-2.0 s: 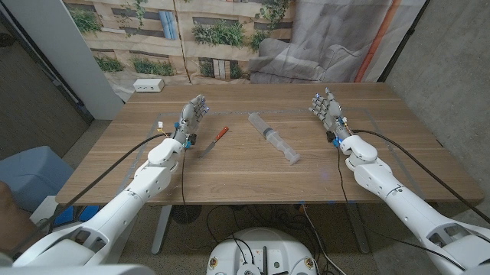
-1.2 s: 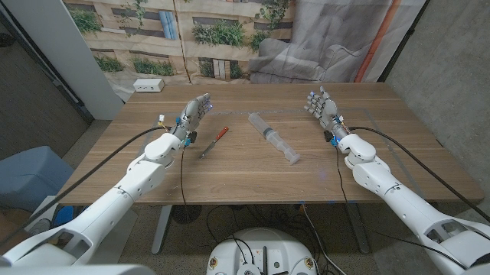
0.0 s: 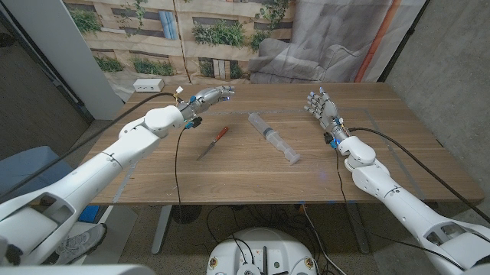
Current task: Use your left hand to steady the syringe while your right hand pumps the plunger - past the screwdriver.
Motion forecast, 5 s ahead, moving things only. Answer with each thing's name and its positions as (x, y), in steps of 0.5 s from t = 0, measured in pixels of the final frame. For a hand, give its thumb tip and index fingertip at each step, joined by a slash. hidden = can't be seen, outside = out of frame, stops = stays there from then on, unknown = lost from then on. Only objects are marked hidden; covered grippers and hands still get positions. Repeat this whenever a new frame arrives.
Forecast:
left robot hand: (233, 92)/(233, 87) (242, 99)/(243, 89) (243, 102)/(247, 91) (244, 107)/(252, 96) (244, 111)/(257, 100) (245, 116)/(262, 105) (246, 120)/(266, 108) (247, 125)/(269, 112) (250, 128)/(269, 115) (250, 130)/(269, 118) (251, 131)/(269, 121)

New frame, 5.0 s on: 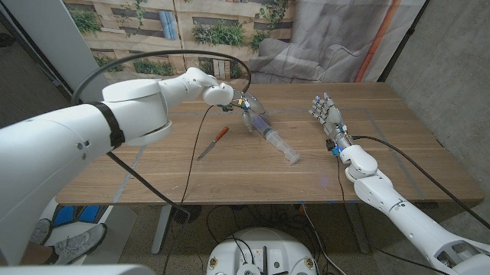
large clear plastic syringe: (273, 137) (273, 137) (273, 137) (275, 135) (277, 134) (274, 135) (272, 136) (273, 132) (276, 127) (279, 121) (281, 118)
left robot hand: (251, 131)/(269, 121) (253, 133)/(270, 123) (255, 134)/(270, 124) (256, 133)/(271, 124) (258, 132)/(271, 124) (255, 133)/(269, 125) (252, 134)/(267, 126) (253, 130)/(267, 122) (254, 125)/(268, 116) (256, 125)/(269, 114) (260, 124)/(269, 111)
right robot hand: (325, 93)/(316, 97) (326, 93)/(318, 97) (328, 93)/(319, 97) (330, 94)/(321, 98) (332, 95)/(323, 99) (332, 93)/(323, 97) (332, 92)/(322, 96) (334, 91)/(324, 95) (336, 90)/(327, 94) (342, 88)/(334, 92) (351, 87)/(343, 91)

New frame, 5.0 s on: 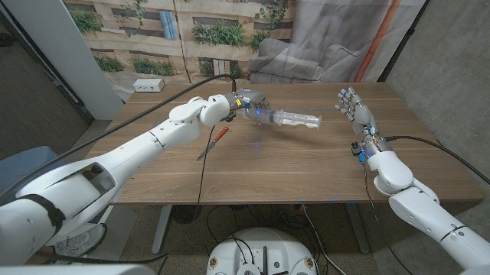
large clear plastic syringe: (281, 118) (284, 112) (288, 108) stops
left robot hand: (260, 124)/(269, 111) (263, 122)/(270, 107) (268, 121)/(270, 105) (270, 121)/(270, 104) (272, 122)/(271, 104) stops
right robot hand: (351, 87)/(343, 91) (355, 87)/(350, 89) (354, 86)/(351, 89) (348, 85)/(350, 83) (341, 88)/(346, 84) (335, 91)/(342, 84) (330, 93)/(337, 84) (325, 95)/(332, 85) (320, 95)/(327, 84) (316, 95)/(322, 82) (313, 95)/(319, 83)

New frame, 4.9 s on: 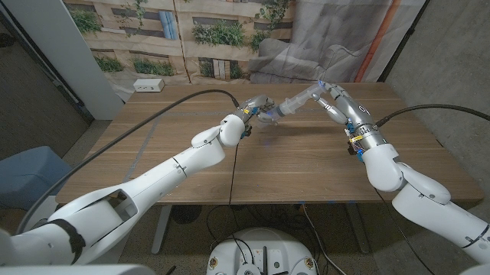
large clear plastic syringe: (289, 105) (287, 105) (286, 106) (284, 106) (283, 107) (280, 108) (278, 109) stops
right robot hand: (313, 95)/(320, 82) (310, 96)/(316, 83) (307, 98)/(312, 85) (304, 99)/(308, 87) (301, 101)/(304, 89) (296, 101)/(299, 92) (292, 104)/(295, 94) (289, 105)/(291, 96) (288, 105)/(290, 95) (291, 102)/(294, 94) (295, 99)/(299, 92)

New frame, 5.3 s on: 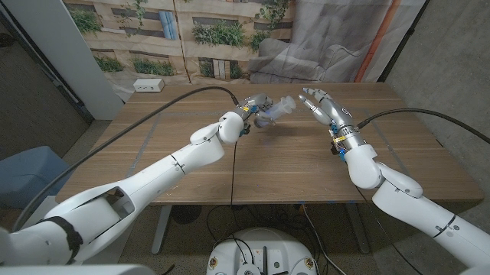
large clear plastic syringe: (273, 112) (269, 110) (263, 108) (262, 111) (260, 114) (259, 117) (259, 121) (260, 125) (262, 129) stops
left robot hand: (274, 123)/(272, 104) (268, 121)/(269, 102) (262, 119)/(266, 102) (259, 122)/(265, 105) (256, 124)/(264, 109) (254, 127)/(263, 113) (253, 130)/(264, 116) (254, 133)/(265, 120) (256, 138)/(266, 124) (258, 140)/(266, 126) (259, 141)/(266, 126)
right robot hand: (299, 96)/(303, 89) (306, 93)/(311, 87) (313, 92)/(317, 86) (321, 89)/(323, 87) (329, 86)/(328, 88) (336, 85)/(333, 89) (341, 87)/(335, 90) (342, 87)/(335, 91) stops

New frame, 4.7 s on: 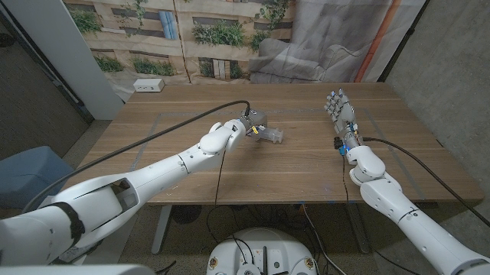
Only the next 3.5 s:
left robot hand: (258, 141)/(266, 127) (260, 141)/(266, 126) (262, 141)/(265, 125) (264, 142)/(266, 124) (266, 134)/(266, 116) (259, 121)/(255, 106) (252, 107)/(244, 97) (247, 99)/(238, 91)

